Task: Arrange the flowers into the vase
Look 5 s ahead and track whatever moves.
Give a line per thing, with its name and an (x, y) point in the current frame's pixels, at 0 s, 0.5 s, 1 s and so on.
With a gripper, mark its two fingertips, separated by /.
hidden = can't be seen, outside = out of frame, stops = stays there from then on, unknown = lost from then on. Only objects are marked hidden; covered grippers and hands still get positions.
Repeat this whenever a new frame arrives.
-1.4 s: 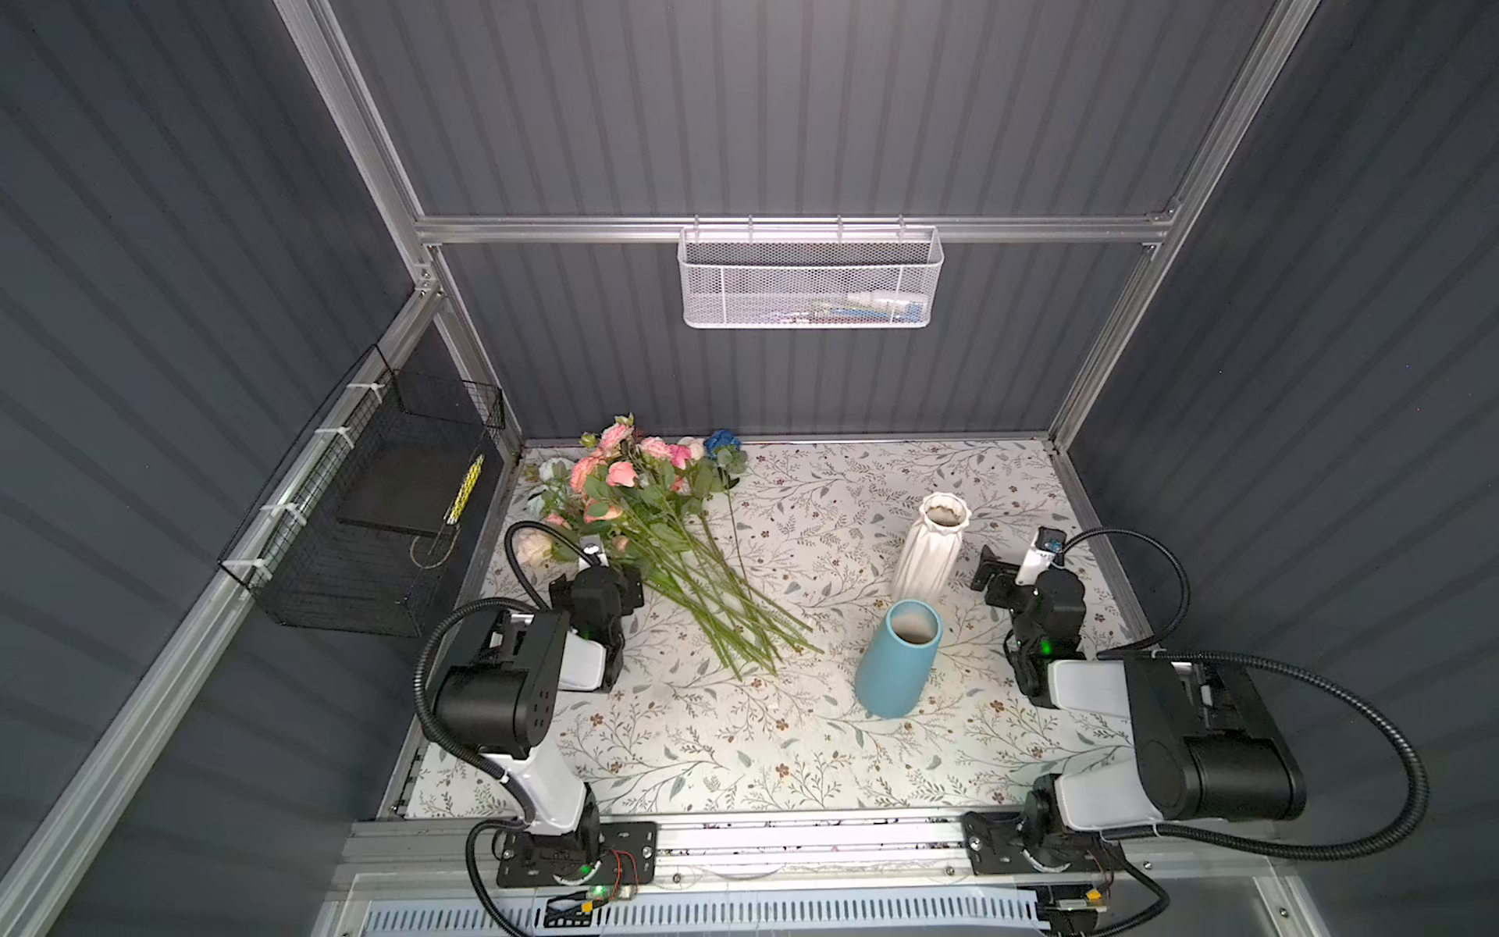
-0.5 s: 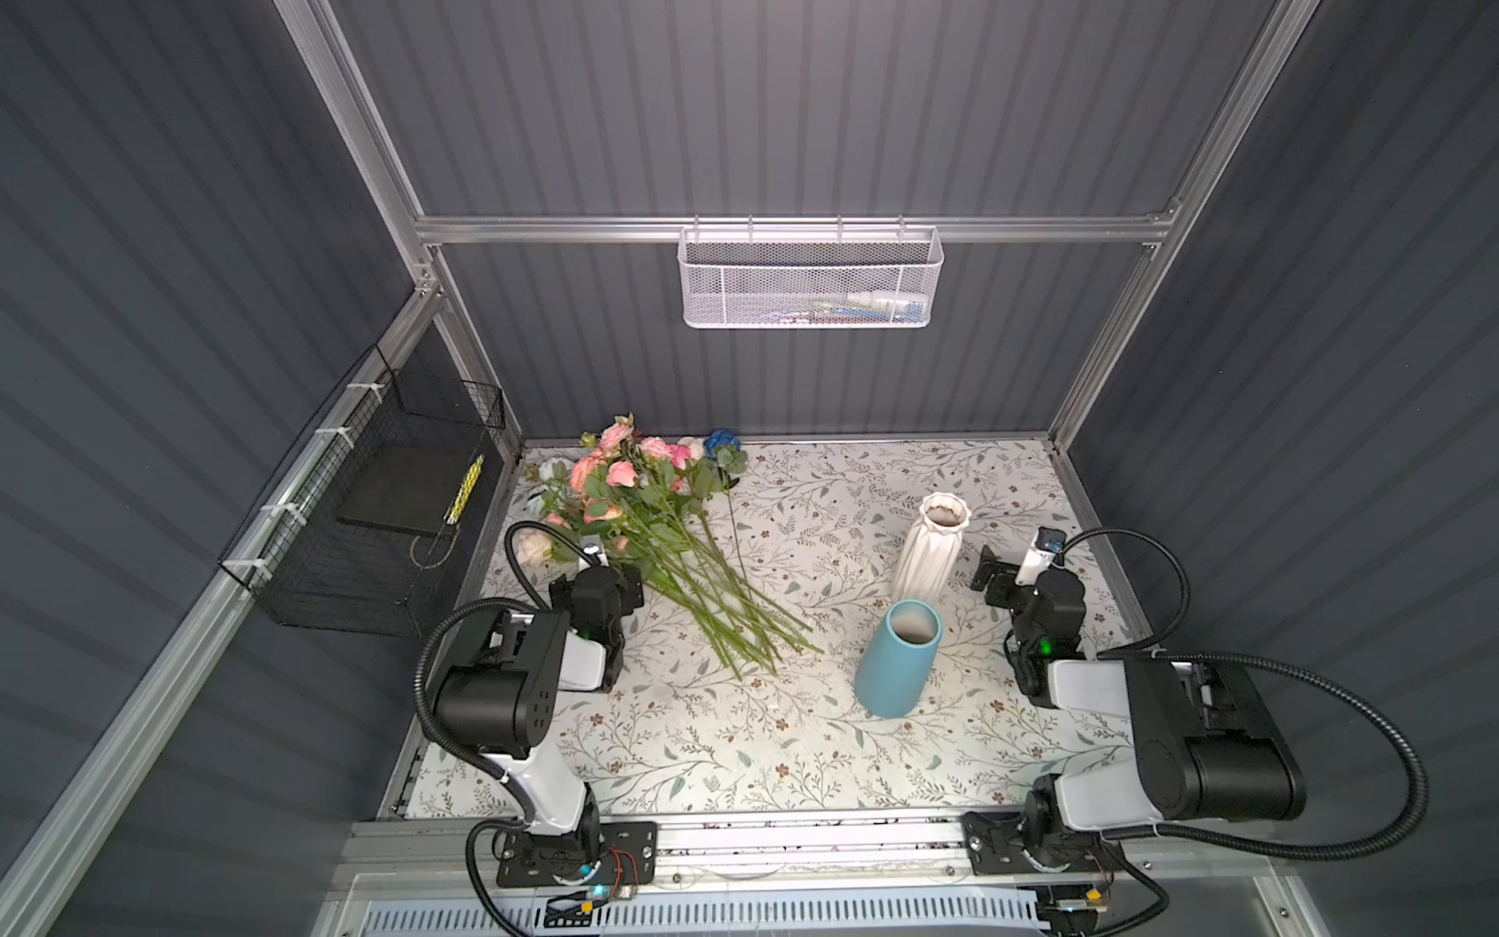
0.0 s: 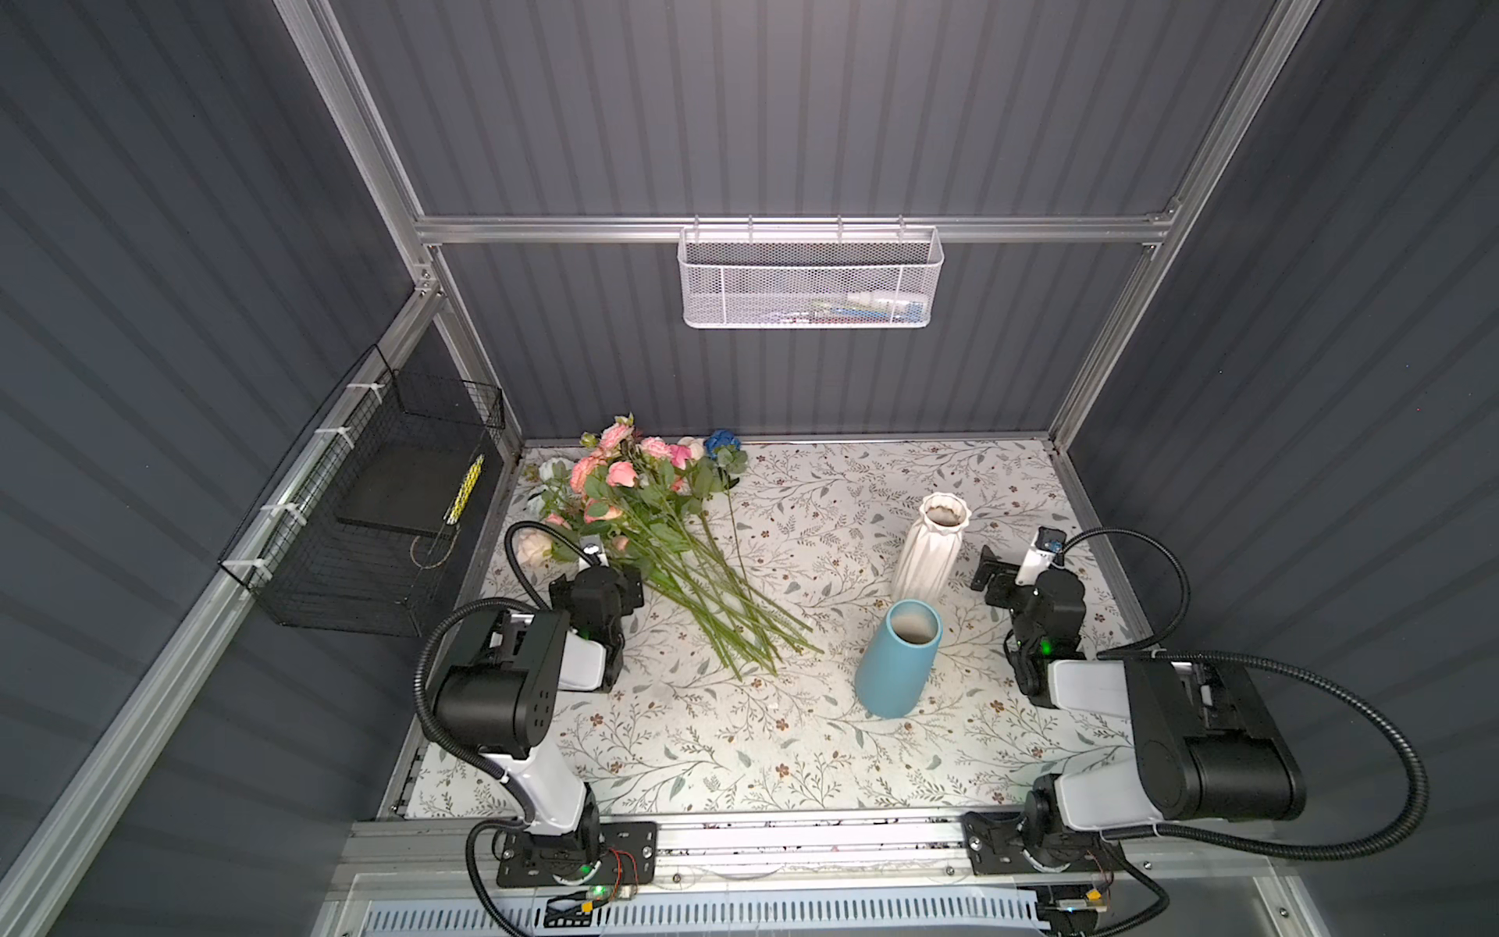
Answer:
teal vase: (897, 658) (897, 658) (897, 658) (897, 658) (891, 660) (871, 661) (841, 661) (829, 661) stops
robot's left gripper: (567, 576)/(623, 567) (549, 537)/(609, 523) (518, 540)/(563, 493) (577, 564)/(621, 525) (616, 591)/(654, 559) (629, 601)/(662, 571) (642, 610)/(682, 579) (693, 593)/(746, 576) (725, 548)/(764, 542) (726, 535)/(750, 534) (737, 524)/(738, 524)
robot's right gripper: (983, 549)/(1041, 560) (1005, 531)/(1066, 546) (1069, 536)/(1110, 588) (991, 584)/(1022, 629) (926, 637)/(949, 671) (904, 645)/(921, 679) (859, 647)/(880, 676) (859, 636)/(884, 671) (883, 644)/(908, 678) (896, 641)/(920, 677) (901, 644)/(925, 680)

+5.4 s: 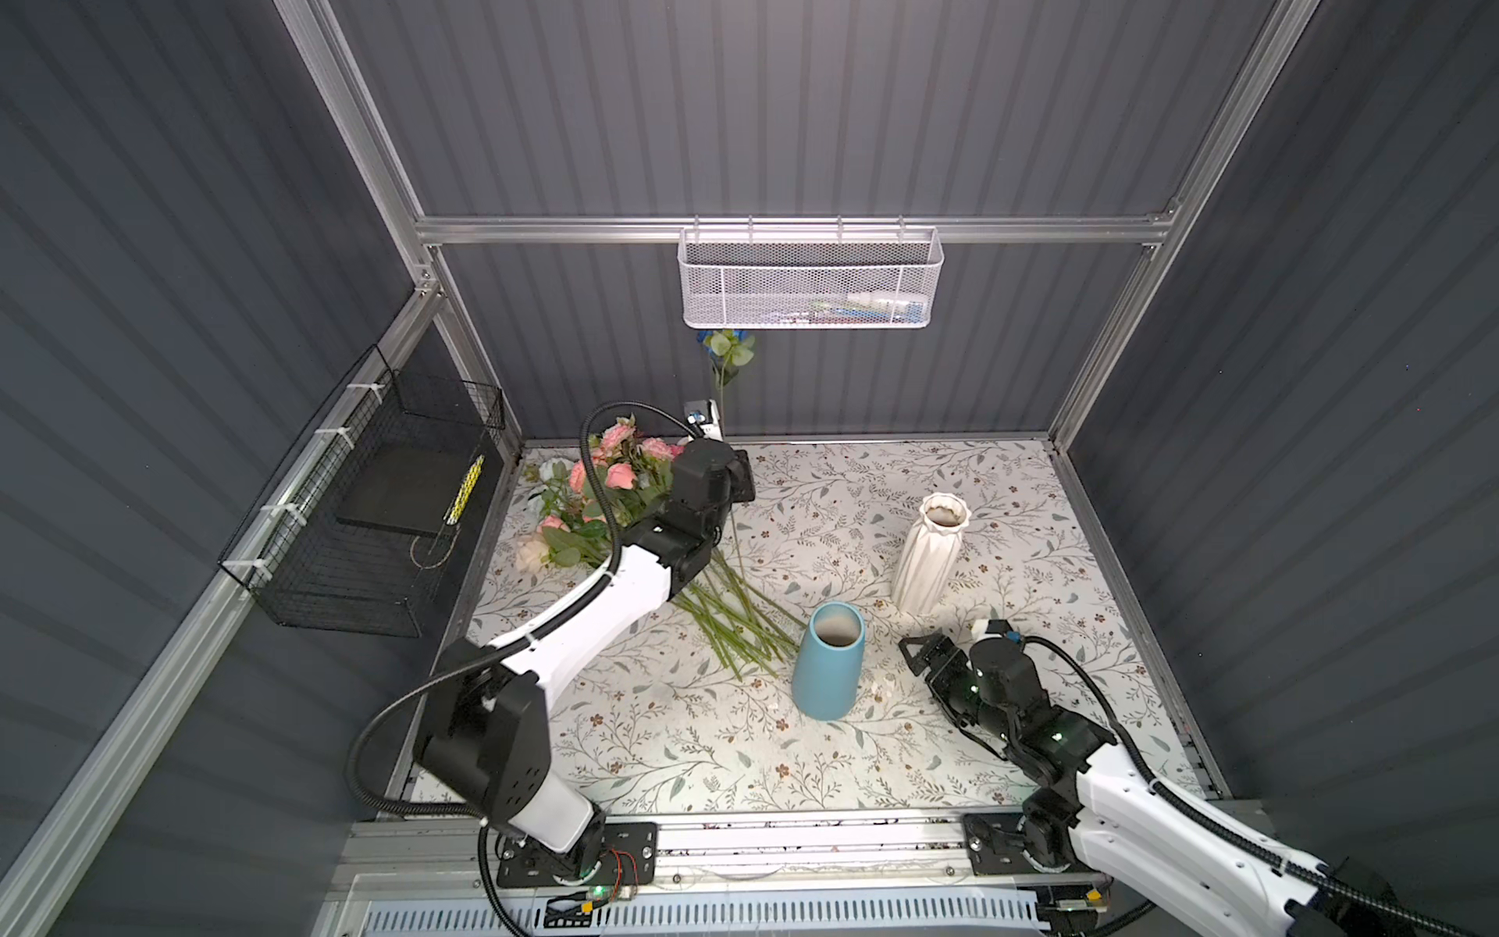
blue rose: (724, 401) (847, 305) (899, 345) (890, 422) (874, 468) stops
robot's left gripper: (726, 448)/(728, 448) (812, 407)/(814, 408) (863, 444)/(865, 445) (861, 543)/(863, 544) (811, 539)/(848, 555) (704, 564)/(772, 565) (615, 584)/(676, 561) (651, 563)/(678, 548) (687, 537)/(702, 530) (696, 548)/(704, 544) (696, 556)/(706, 551)
robot's right gripper: (902, 642)/(928, 677) (905, 634)/(931, 667) (911, 632)/(938, 665) (911, 629)/(941, 662) (910, 628)/(940, 660) (913, 624)/(945, 660) (919, 616)/(957, 646) (917, 614)/(959, 639) (922, 616)/(963, 642) stops

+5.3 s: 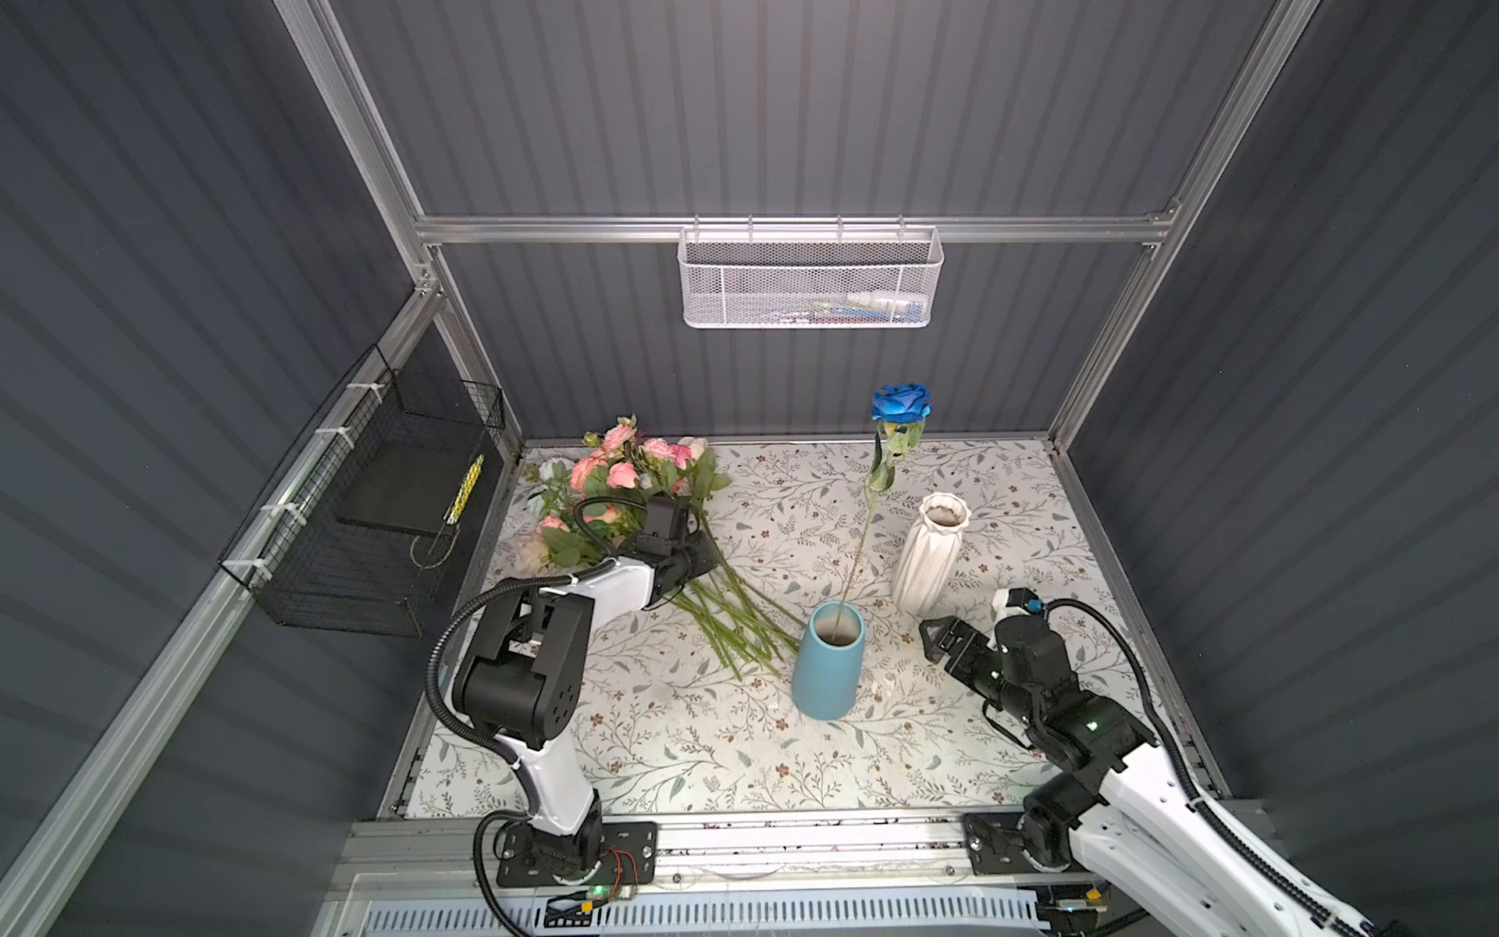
pale pink rose spray: (658, 499) (662, 495) (674, 468) (650, 402) (635, 316) (677, 245) (796, 229) (876, 343) (857, 399) (806, 437) (814, 436)
robot's left gripper: (699, 555)/(706, 552) (700, 561)/(703, 560) (698, 537)/(700, 536) (692, 496)/(694, 496) (687, 441)/(689, 441) (716, 393)/(719, 394) (814, 443)/(817, 445) (851, 513)/(854, 514) (837, 552)/(841, 555) (795, 552)/(830, 571) (714, 564)/(746, 567)

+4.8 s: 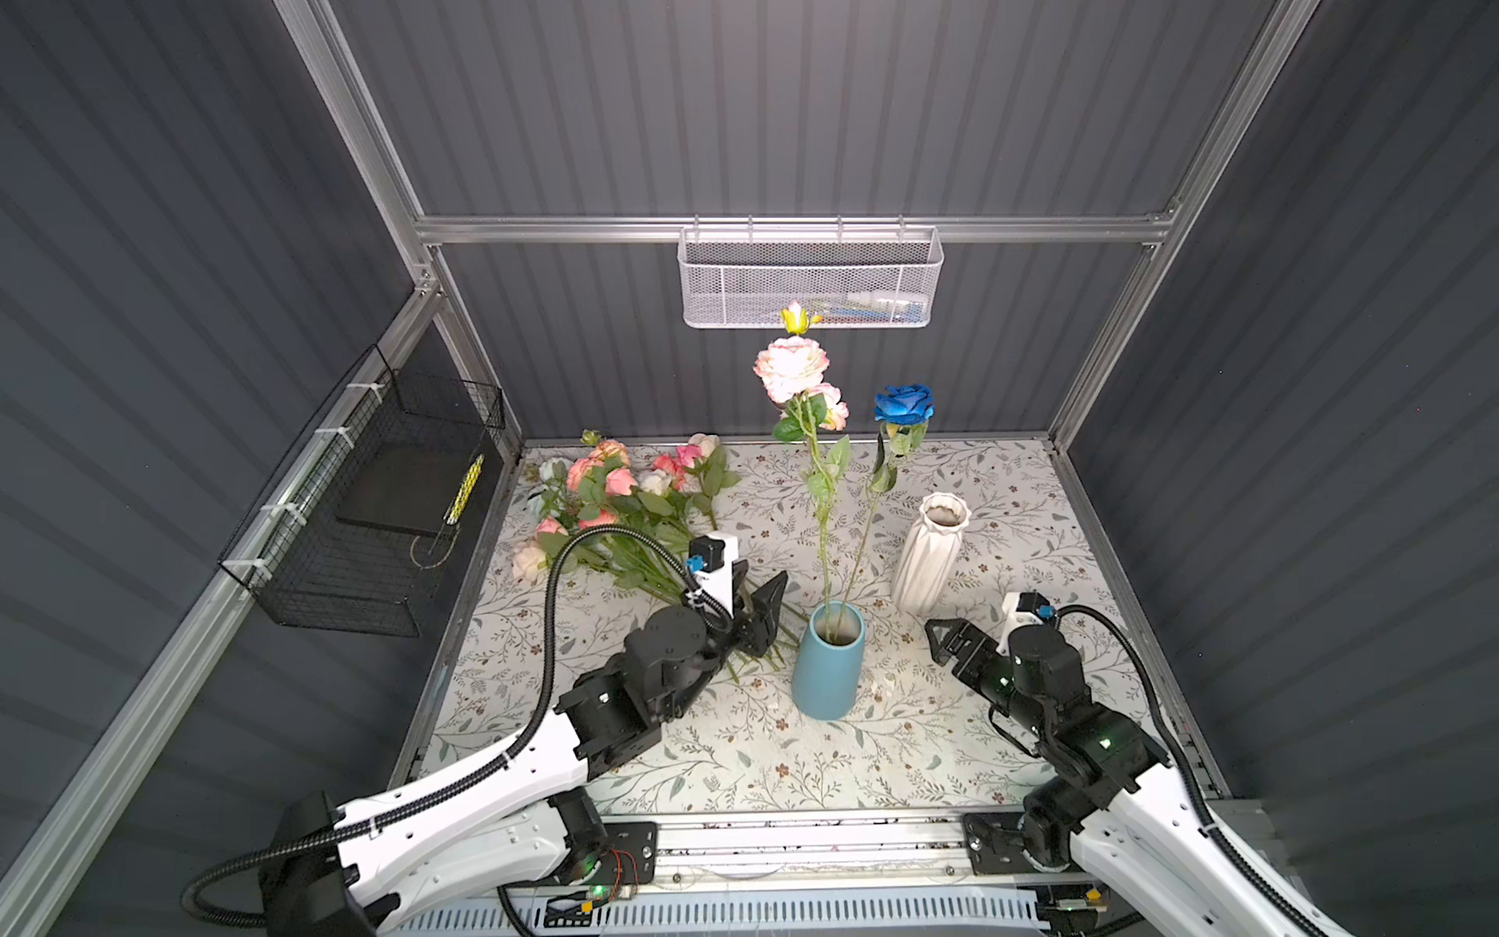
peach rose spray: (630, 518) (630, 518) (630, 518) (630, 518) (630, 518) (630, 518) (616, 481) (590, 431) (589, 395) (626, 398) (659, 406)
robot's left gripper: (749, 564)/(786, 575) (673, 566)/(696, 560) (641, 559)/(656, 549) (645, 545)/(658, 536) (643, 553)/(657, 543) (646, 555)/(656, 548) (644, 539)/(646, 537) (618, 478)/(620, 477) (611, 488)/(614, 488) (631, 525)/(634, 526) (661, 547)/(662, 549)
robot's right gripper: (928, 624)/(967, 652) (928, 625)/(966, 653) (931, 624)/(969, 653) (932, 626)/(971, 654) (932, 627)/(971, 655) (932, 626)/(972, 655) (933, 626)/(972, 654) (931, 626)/(970, 653) (914, 609)/(937, 610) (795, 701)/(810, 654) (665, 666)/(690, 615)

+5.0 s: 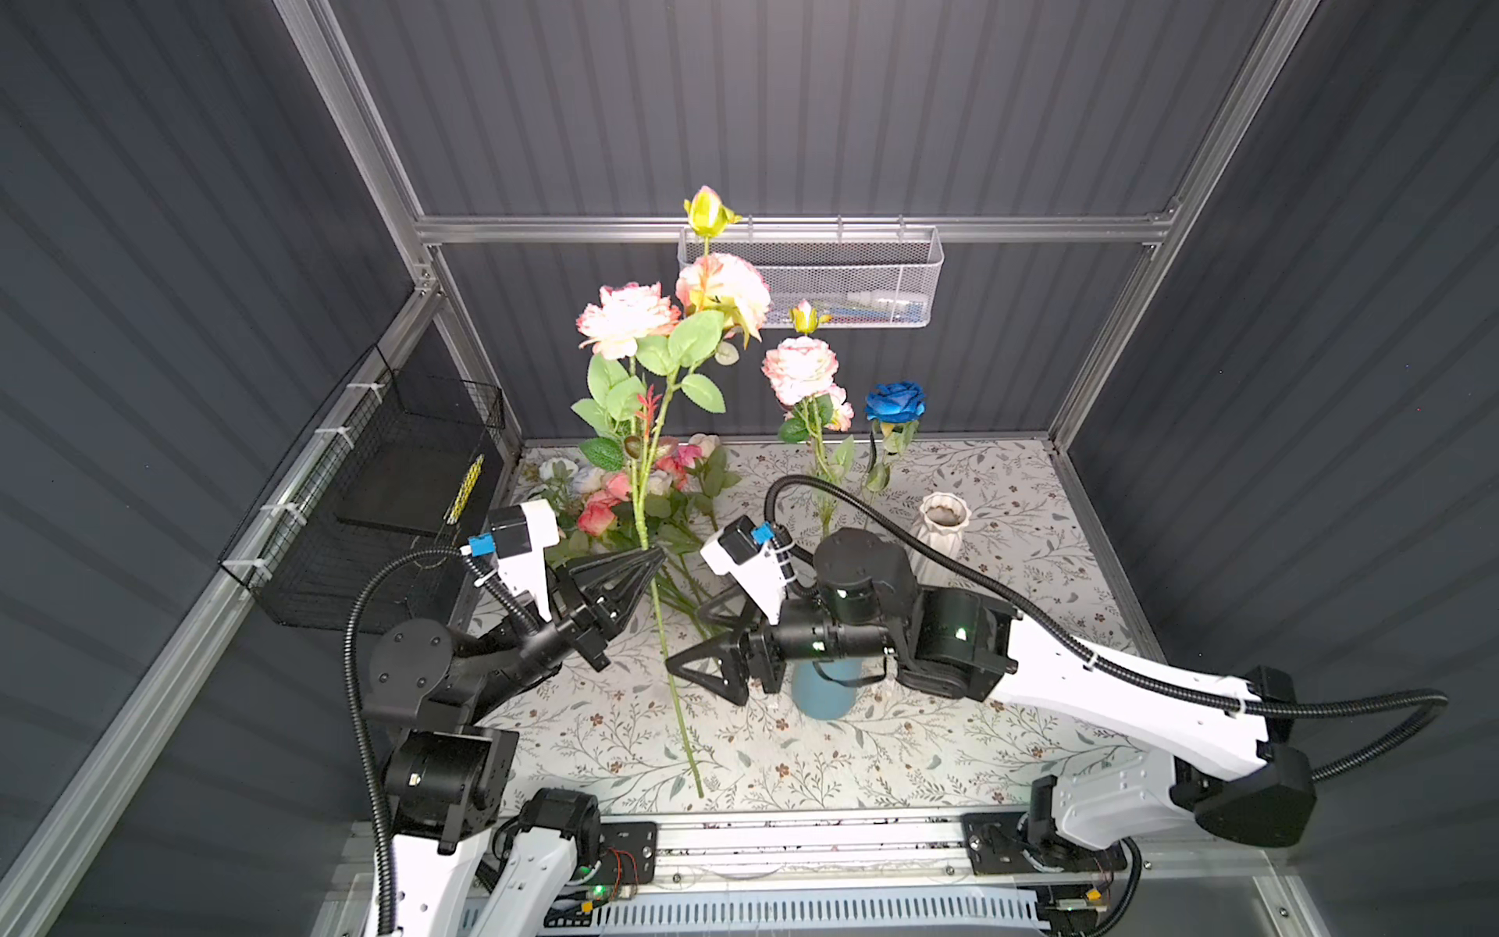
peach rose spray: (658, 403) (670, 445) (817, 431) (1148, 394) (1057, 427) (966, 460) (953, 481) (965, 483) stops
robot's left gripper: (660, 546)/(662, 549) (663, 540)/(676, 559) (626, 519)/(668, 547) (607, 531)/(656, 533) (607, 535)/(657, 535) (615, 545)/(664, 541) (622, 553)/(667, 540) (652, 582)/(669, 571) (653, 583)/(667, 573) (660, 581)/(671, 574) (664, 561)/(667, 560)
robot's right gripper: (669, 669)/(695, 619) (647, 635)/(650, 629) (749, 618)/(751, 614) (890, 543)/(893, 539) (887, 508)/(890, 506) (849, 588)/(869, 577) (865, 606)/(899, 589) (878, 614)/(911, 597) stops

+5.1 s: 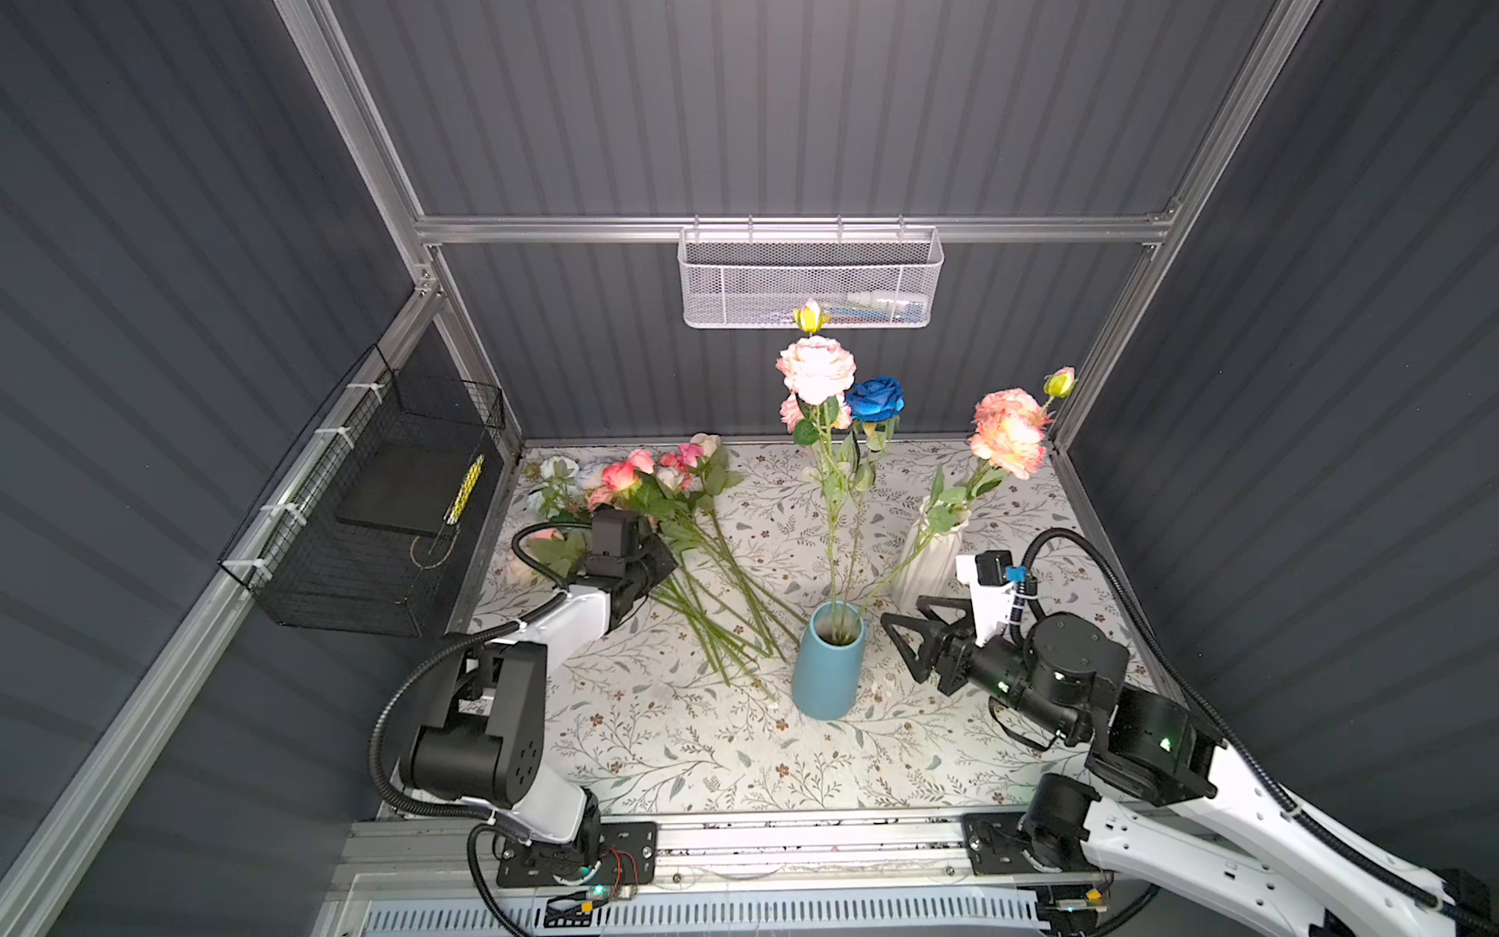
coral pink rose: (647, 550) (610, 461) (579, 349) (637, 341) (717, 364) (769, 394) (797, 429) (815, 452) (815, 452) (822, 463) (829, 475)
robot's left gripper: (663, 555)/(665, 554) (636, 506)/(638, 504) (602, 405)/(605, 404) (636, 377)/(638, 378) (753, 421)/(755, 422) (789, 465)/(791, 467) (792, 505)/(819, 521) (754, 511)/(801, 538) (797, 533)/(811, 541) (811, 544)/(813, 545) (798, 548)/(830, 569)

